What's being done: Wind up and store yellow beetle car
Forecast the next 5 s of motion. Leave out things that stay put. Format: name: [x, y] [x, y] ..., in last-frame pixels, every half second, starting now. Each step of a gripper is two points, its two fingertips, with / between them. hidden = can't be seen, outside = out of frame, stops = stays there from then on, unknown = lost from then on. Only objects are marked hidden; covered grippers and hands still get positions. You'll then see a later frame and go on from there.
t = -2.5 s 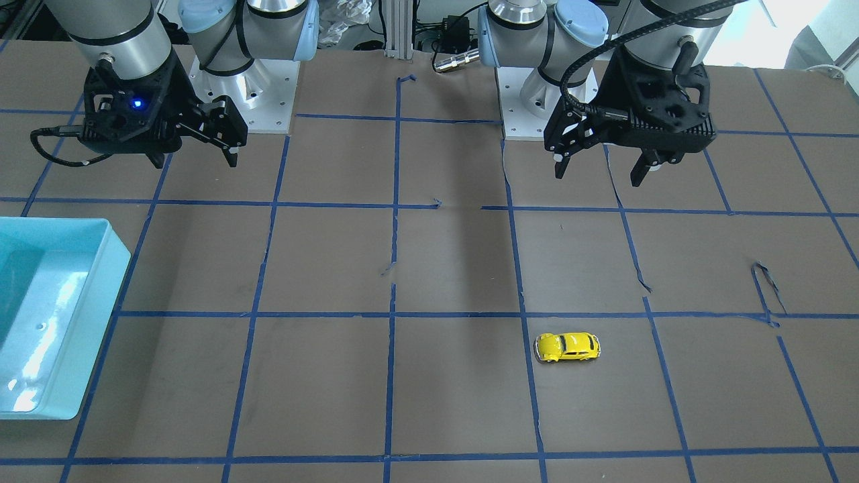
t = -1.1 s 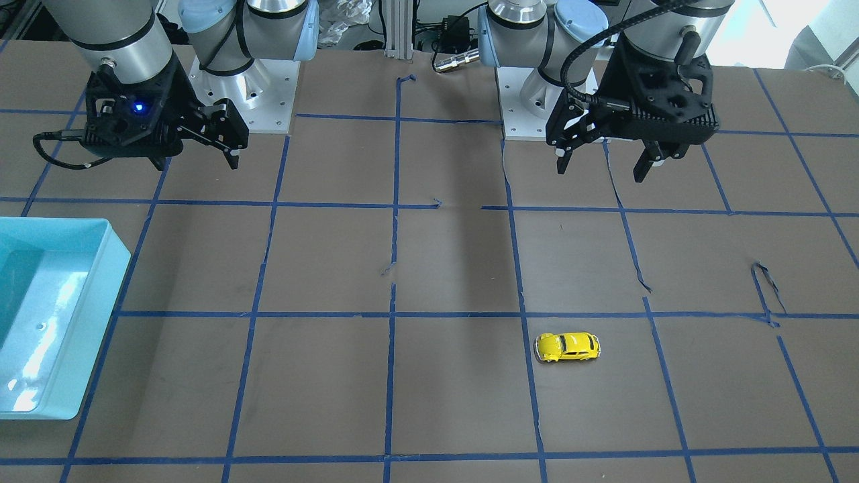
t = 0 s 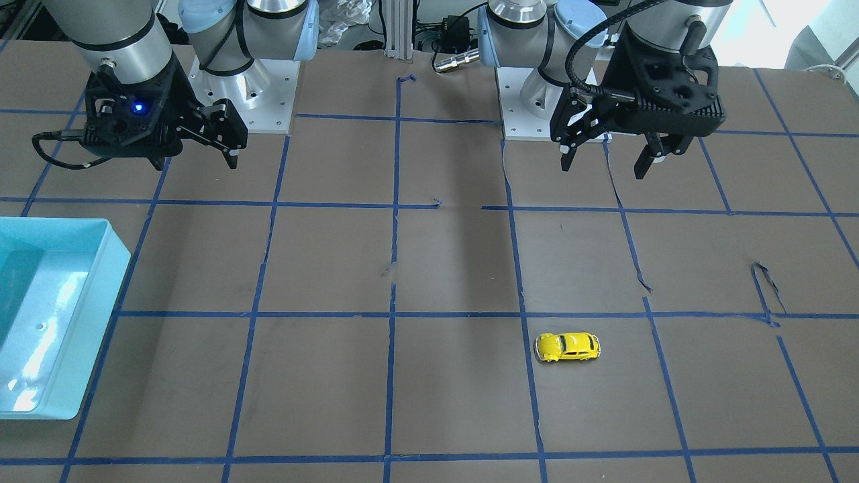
robot's left gripper: [635, 174]/[566, 167] [634, 176]/[563, 167] [615, 224]/[551, 197] [579, 269]/[538, 229] [571, 324]/[547, 276] [565, 347]/[547, 299] [584, 356]/[570, 307] [580, 362]/[567, 314] [575, 364]/[565, 318] [570, 369]/[562, 323] [580, 370]/[569, 324]

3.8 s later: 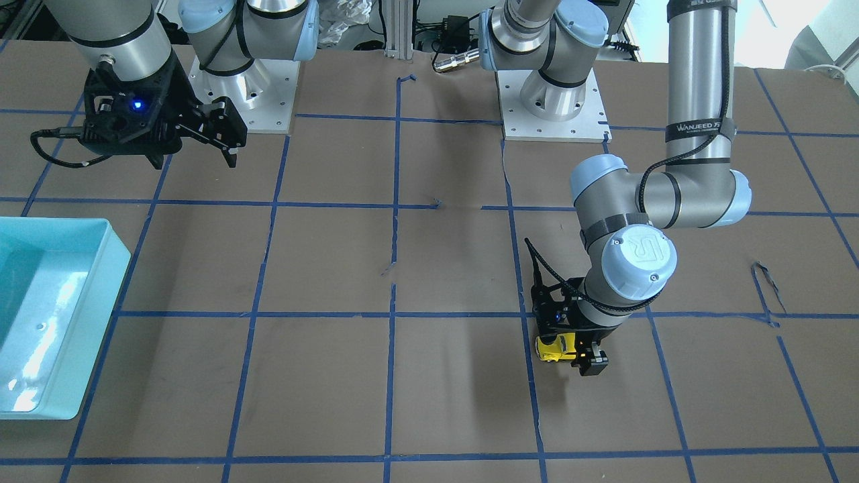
yellow toy beetle car: [568, 347] [568, 347] [568, 347] [568, 347] [568, 347] [568, 347] [568, 347] [576, 349] [585, 350] [608, 351] [628, 349]
robot's left gripper: [576, 362]/[565, 315] [571, 368]/[563, 322] [577, 370]/[566, 325] [580, 367]/[567, 322] [573, 364]/[562, 319] [571, 362]/[562, 323] [569, 359]/[564, 334] [570, 358]/[566, 336] [587, 360]/[582, 337] [611, 363]/[607, 341] [634, 361]/[629, 339]

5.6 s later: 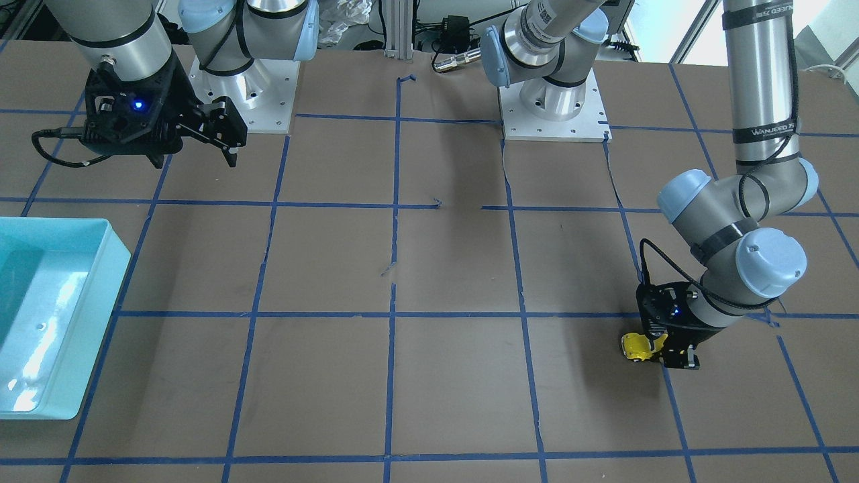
yellow toy beetle car: [654, 346] [667, 345] [589, 345] [502, 346] [414, 347] [322, 349] [231, 352] [152, 354] stops
robot's left gripper: [653, 359]/[648, 337] [666, 356]/[661, 335] [675, 355]/[669, 333] [680, 360]/[671, 326] [672, 362]/[661, 328] [626, 352]/[608, 316] [585, 326]/[544, 285] [586, 266]/[523, 237] [619, 182]/[550, 172] [637, 158]/[568, 153] [653, 181]/[581, 180]
robot's right gripper: [231, 162]/[164, 163] [231, 162]/[164, 163] [231, 162]/[164, 163] [231, 162]/[164, 163] [231, 162]/[164, 163] [231, 162]/[164, 164] [227, 164]/[160, 166] [194, 191]/[123, 195] [195, 253]/[132, 281] [170, 291]/[120, 329] [172, 317]/[129, 357]

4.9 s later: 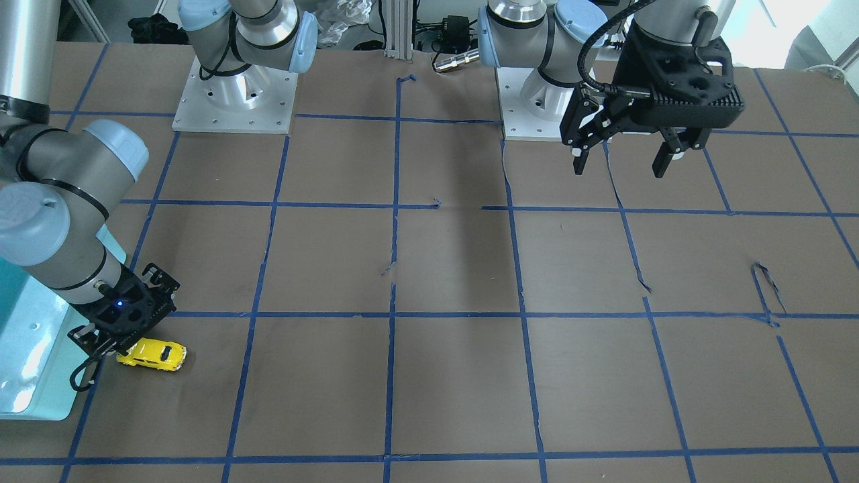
yellow toy beetle car: [152, 354] [153, 354] [152, 352] [125, 340] [88, 330] [39, 323] [25, 326] [36, 333] stops
robot's right gripper: [171, 315]/[128, 356] [174, 327]/[134, 366] [165, 337]/[144, 357] [121, 318]/[96, 342] [7, 286]/outside outside [33, 312]/[13, 338] [12, 288]/outside [6, 226]/outside [64, 200]/outside [152, 201]/[93, 181]

